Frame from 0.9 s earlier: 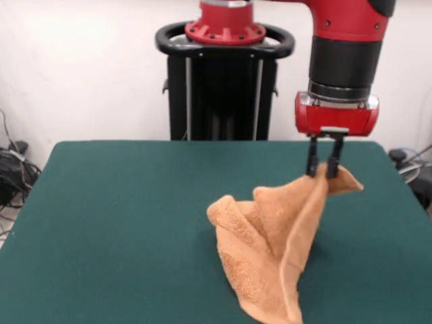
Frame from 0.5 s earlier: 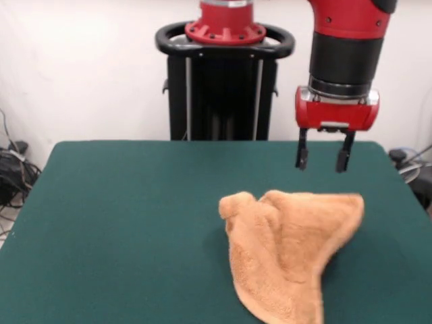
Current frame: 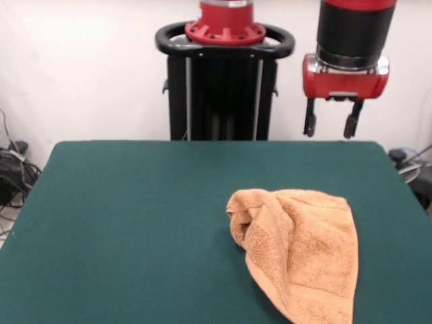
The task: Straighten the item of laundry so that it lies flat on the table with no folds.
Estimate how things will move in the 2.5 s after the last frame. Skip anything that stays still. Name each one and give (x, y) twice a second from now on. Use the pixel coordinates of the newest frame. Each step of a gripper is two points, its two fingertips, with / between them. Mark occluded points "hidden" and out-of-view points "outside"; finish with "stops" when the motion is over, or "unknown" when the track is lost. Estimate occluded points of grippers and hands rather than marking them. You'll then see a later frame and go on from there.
orange towel: (302, 250) (302, 250) (302, 250) (306, 264) (308, 272) (310, 275)
gripper: (347, 133)/(319, 133) (334, 161)/(306, 160) (289, 261)/(263, 258) (292, 321)/(265, 318) outside outside

